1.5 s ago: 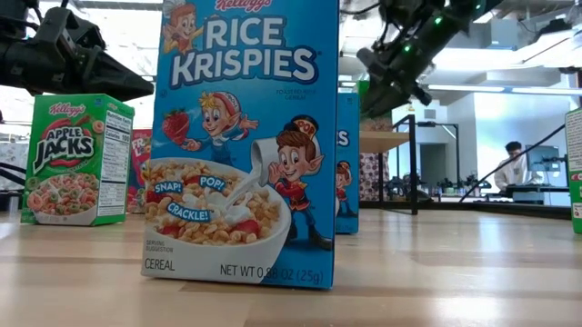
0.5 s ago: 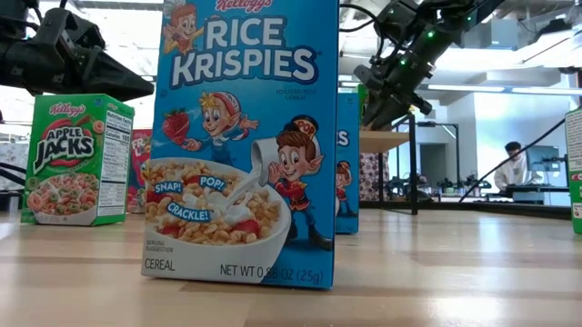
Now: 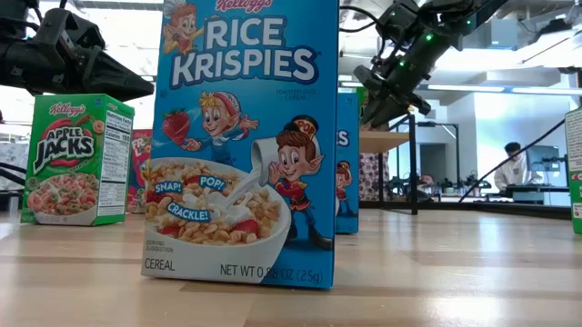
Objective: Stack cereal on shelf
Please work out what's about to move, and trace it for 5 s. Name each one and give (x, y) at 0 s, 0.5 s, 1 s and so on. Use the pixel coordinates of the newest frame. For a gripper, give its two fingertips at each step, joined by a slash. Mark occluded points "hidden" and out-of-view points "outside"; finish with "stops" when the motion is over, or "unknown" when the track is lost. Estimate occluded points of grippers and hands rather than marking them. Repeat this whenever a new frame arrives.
robot's right gripper: (361, 121)/(371, 126) (360, 121)/(371, 125) (360, 120)/(370, 125) (361, 120)/(371, 125) (353, 112)/(363, 118) (346, 71)/(353, 82) (396, 37)/(400, 59) (479, 28)/(472, 56) outside/(553, 63) outside outside

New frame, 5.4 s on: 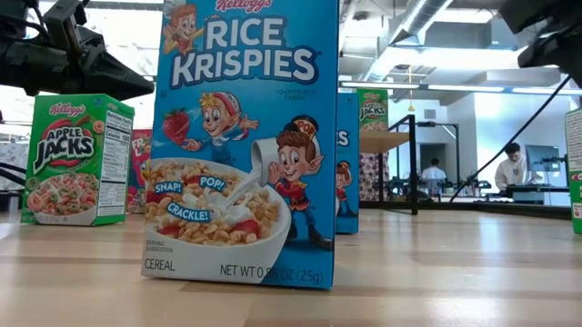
green Apple Jacks cereal box: (577, 171) (577, 171) (577, 171) (577, 171) (577, 162) (563, 132) (504, 98) (420, 69) (380, 54) (370, 49) (366, 55)
robot's right gripper: outside outside outside outside outside outside (518, 57)/(507, 74) (425, 40)/(423, 52) (390, 43)/(392, 47) (379, 34)/(382, 37) (377, 43)/(376, 46)

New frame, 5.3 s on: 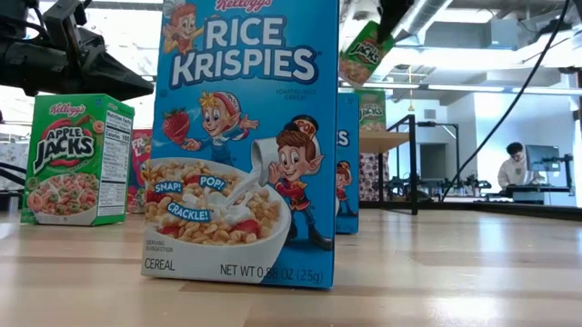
green Apple Jacks cereal box: (366, 55) (365, 53) (365, 52) (363, 51) (369, 74) (376, 87) (381, 89) (389, 82) (395, 82) (396, 87) (391, 95)
robot's right gripper: (378, 45)/(378, 46) (378, 46)/(378, 47) (375, 40)/(373, 41) (373, 39)/(372, 42) (381, 61)/(378, 63) (388, 76)/(386, 78) (389, 77)/(387, 79) (394, 65)/(393, 68) (411, 66)/(408, 70) (408, 73)/(405, 76) (401, 81)/(398, 83)

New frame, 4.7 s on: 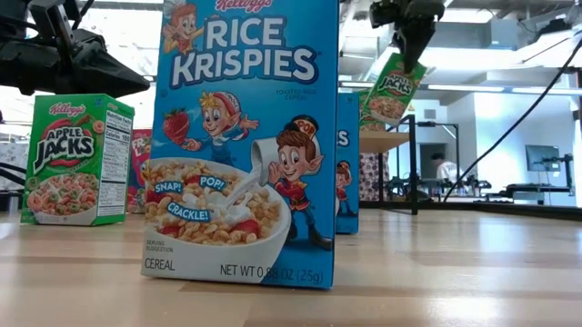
green Apple Jacks cereal box: (395, 89) (389, 99) (387, 99) (386, 100) (385, 101) (383, 102) stops
robot's right gripper: (407, 73)/(404, 76) (403, 86)/(400, 88) (401, 84)/(397, 86) (398, 84)/(393, 85) (395, 84)/(391, 84) (392, 84)/(387, 83) (393, 85)/(389, 83) (394, 84)/(389, 83) stops

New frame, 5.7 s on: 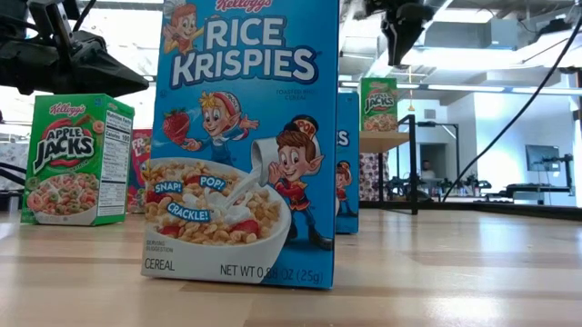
robot's left gripper: (150, 71)/(150, 71) (150, 72)/(150, 72) (150, 72)/(150, 72) (150, 72)/(150, 72) (150, 72)/(150, 72) (150, 72)/(150, 72) (150, 72)/(150, 72) (150, 72)/(150, 72) (152, 73)/(152, 73) (156, 73)/(156, 73) (156, 66)/(154, 58)
robot's right gripper: (395, 66)/(390, 65) (393, 28)/(393, 41) outside/(393, 14) outside/(400, 6) outside/(406, 1) outside outside outside outside outside outside

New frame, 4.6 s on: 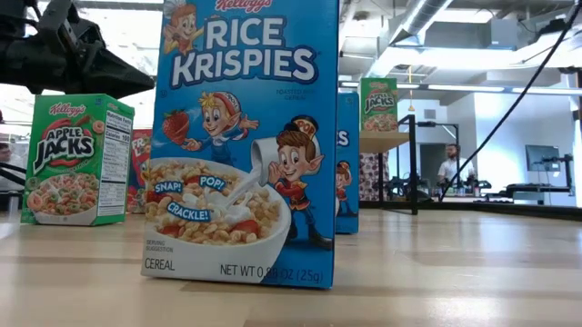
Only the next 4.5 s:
robot's left gripper: (156, 71)/(156, 71) (157, 67)/(153, 56) (160, 83)/(157, 53) (160, 83)/(156, 50) (154, 21)/outside outside (122, 8)/outside (118, 26)/outside (123, 60)/(84, 27) (119, 70)/(84, 42)

